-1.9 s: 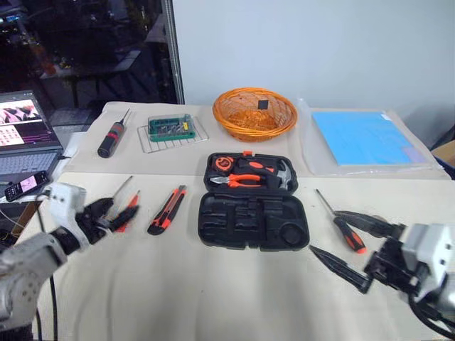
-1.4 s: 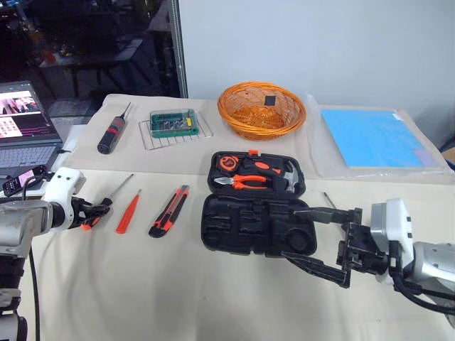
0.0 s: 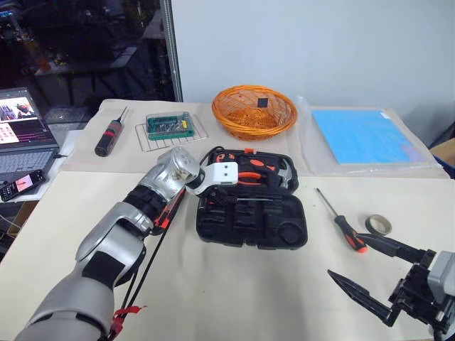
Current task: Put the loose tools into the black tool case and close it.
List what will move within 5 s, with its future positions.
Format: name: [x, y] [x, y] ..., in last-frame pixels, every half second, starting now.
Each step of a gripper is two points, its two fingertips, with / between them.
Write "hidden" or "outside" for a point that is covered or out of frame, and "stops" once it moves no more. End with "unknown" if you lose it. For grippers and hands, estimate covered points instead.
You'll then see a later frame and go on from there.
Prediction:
black and orange screwdriver: [346, 225] [346, 225] [346, 225] [346, 225] [344, 225] [276, 205] [267, 207] [258, 210] stops
orange tester screwdriver: hidden [129, 212] [129, 212] hidden hidden hidden hidden hidden hidden hidden [139, 201]
left gripper: [232, 195]/[232, 202] [236, 192]/[234, 202] [248, 195]/[245, 199] [254, 207]/[255, 217] [247, 207]/[252, 232] [192, 206]/[200, 229] [192, 206]/[201, 230] [191, 207]/[202, 230] [167, 199]/[182, 217] [138, 202]/[154, 211] [135, 202]/[146, 205]
right gripper: [355, 234]/[328, 270] [354, 230]/[325, 260] [370, 226]/[336, 248] [368, 228]/[341, 242] [363, 233]/[350, 242] [295, 204]/[293, 217] [283, 199]/[283, 212] [271, 194]/[272, 207] [258, 192]/[257, 197] [258, 197]/[254, 214] [274, 198]/[264, 236]

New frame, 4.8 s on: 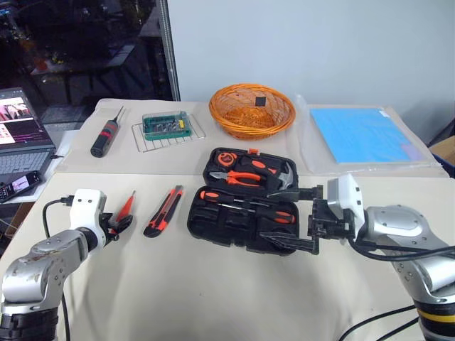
orange tester screwdriver: [124, 212] [163, 183] [232, 207] [222, 209] [223, 210] [224, 211] [224, 211] [228, 211] stops
orange and black utility knife: [164, 211] [169, 209] [165, 211] [165, 211] [165, 211] [165, 211] [165, 211] hidden [170, 210] [170, 209] [175, 204]
left gripper: [119, 215]/[133, 216] [158, 183]/[165, 189] [222, 201]/[222, 212] [215, 200]/[215, 212] [227, 182]/[230, 191] [224, 202]/[224, 206] [211, 183]/[214, 188] [209, 206]/[222, 217] [222, 206]/[221, 209] [214, 200]/[216, 202] [170, 206]/[185, 207]
right gripper: [267, 195]/[259, 234] [285, 202]/[272, 239] [324, 215]/[306, 255] [326, 220]/[305, 259] [326, 223]/[306, 261] [320, 218]/[301, 256] [309, 213]/[293, 252] [302, 208]/[288, 247] [305, 212]/[291, 251] [304, 211]/[289, 250] [299, 207]/[285, 247]

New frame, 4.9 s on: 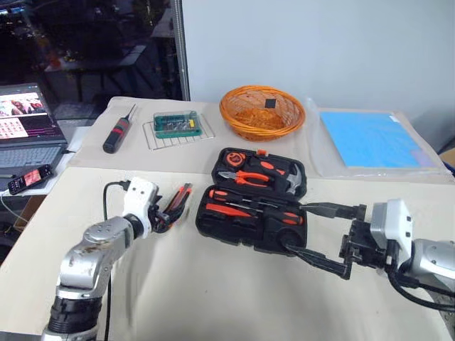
orange and black utility knife: [173, 208] [184, 188] [229, 220] [233, 228] [237, 232] stops
roll of black tape: hidden hidden [383, 229] [383, 229] [383, 229] [383, 229] [380, 227] [384, 229] [384, 227] [292, 233] [293, 239]
left gripper: [168, 211]/[183, 210] [180, 187]/[192, 197] [220, 212]/[222, 231] [223, 221]/[223, 235] [227, 223]/[228, 235] [230, 222]/[229, 226] [254, 209]/[257, 220] [267, 210]/[272, 232] [262, 210]/[267, 234] [228, 222]/[231, 245] [227, 217]/[233, 239]
right gripper: [299, 206]/[284, 246] [302, 211]/[288, 250] [328, 222]/[314, 263] [340, 226]/[325, 269] [337, 225]/[322, 267] [331, 224]/[316, 265] [380, 236]/[350, 259] [390, 221]/[376, 234] [381, 222]/[373, 230] [289, 235]/[282, 246] [289, 239]/[287, 250]

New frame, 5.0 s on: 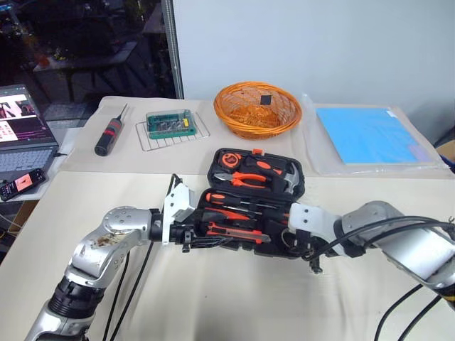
black tool case: [253, 204] [253, 205] [253, 205] [253, 205] [254, 195] [255, 190] [255, 227] [252, 233] [245, 208] [239, 193] [237, 194]
orange and black utility knife: [236, 233] [236, 233] [235, 233] [235, 235] [241, 233] [239, 236] [235, 246] hidden hidden hidden hidden
roll of black tape: [293, 239] [290, 243] [289, 245] [289, 246] [296, 232] [294, 237] [292, 250] hidden hidden hidden hidden
left gripper: [227, 217]/[233, 239] [219, 185]/[231, 197] [216, 163]/[227, 168] [218, 165]/[219, 173] [207, 164]/[208, 170] [204, 162]/[204, 166] [155, 209]/[164, 224] [189, 216]/[188, 231] [219, 210]/[219, 219] [235, 210]/[238, 229] [230, 211]/[234, 236]
right gripper: [289, 239]/[287, 250] [290, 209]/[285, 221] [301, 178]/[289, 184] [301, 181]/[300, 186] [304, 144]/[291, 166] [309, 166]/[304, 169] [331, 222]/[319, 236] [303, 286]/[299, 289] [289, 235]/[282, 241] [289, 206]/[271, 222] [272, 210]/[253, 223]

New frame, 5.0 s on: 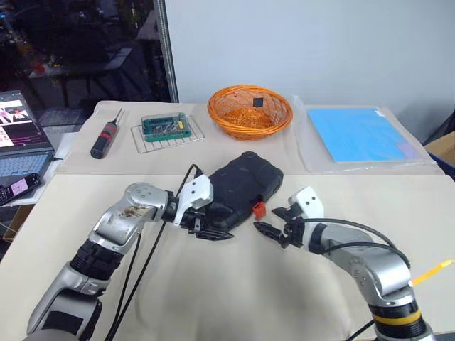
black tool case: [237, 194] [236, 194] [232, 193] [232, 193] [228, 190] [227, 192] [227, 193] [224, 194] [227, 193] stops
right gripper: [272, 210]/[253, 223] [264, 210]/[252, 217] [259, 203]/[249, 210] [272, 205]/[260, 215] [251, 200]/[249, 202] [251, 200]/[249, 203] [251, 201]/[249, 204] [247, 200]/[245, 203] [260, 200]/[252, 207] [259, 202]/[248, 211] [257, 201]/[246, 210]

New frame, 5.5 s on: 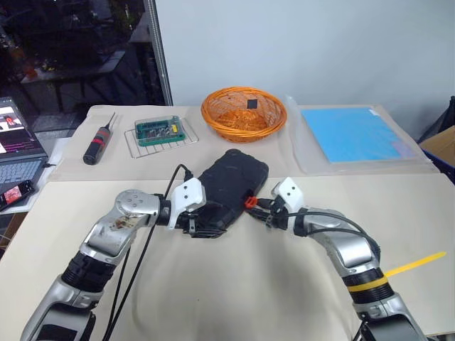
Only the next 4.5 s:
right gripper: [254, 200]/[245, 210] [250, 197]/[241, 206] [256, 195]/[246, 206] [253, 201]/[248, 206] [248, 204]/[244, 207] [244, 200]/[242, 202] [244, 194]/[242, 196] [249, 197]/[247, 199] [255, 200]/[252, 202] [250, 199]/[248, 200]

